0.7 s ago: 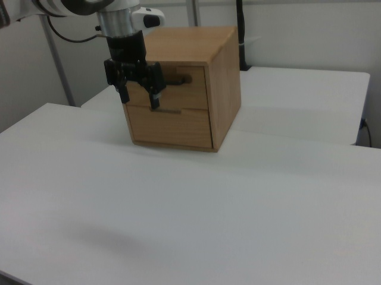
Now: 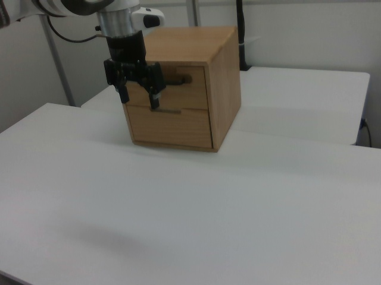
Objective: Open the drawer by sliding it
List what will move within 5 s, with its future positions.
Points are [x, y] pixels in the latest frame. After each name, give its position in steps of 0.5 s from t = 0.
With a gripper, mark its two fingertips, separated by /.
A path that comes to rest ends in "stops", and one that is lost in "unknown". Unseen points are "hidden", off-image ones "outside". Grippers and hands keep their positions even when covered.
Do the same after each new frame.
gripper: [156, 108]/[128, 103] [156, 108]/[128, 103] [156, 109]/[128, 104] [156, 109]/[128, 104] [150, 108]/[123, 101] [141, 112]/[114, 102] [150, 107]/[130, 91] [158, 97]/[154, 73] [156, 95]/[159, 71] [154, 94]/[155, 79] [156, 88]/[157, 82]

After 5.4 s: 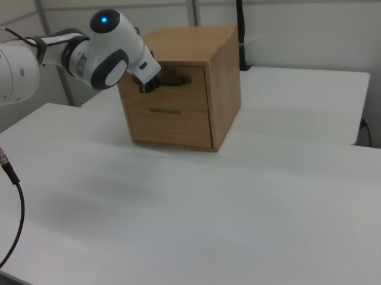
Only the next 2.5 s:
wooden drawer with black handle: [164, 86] [158, 95] [149, 107] [145, 112] stops
gripper: [156, 87]/[156, 83] [147, 98]/[147, 94] [132, 118]/[132, 114] [121, 130]/[120, 118] [118, 114]/[101, 95] [121, 116]/[99, 110]

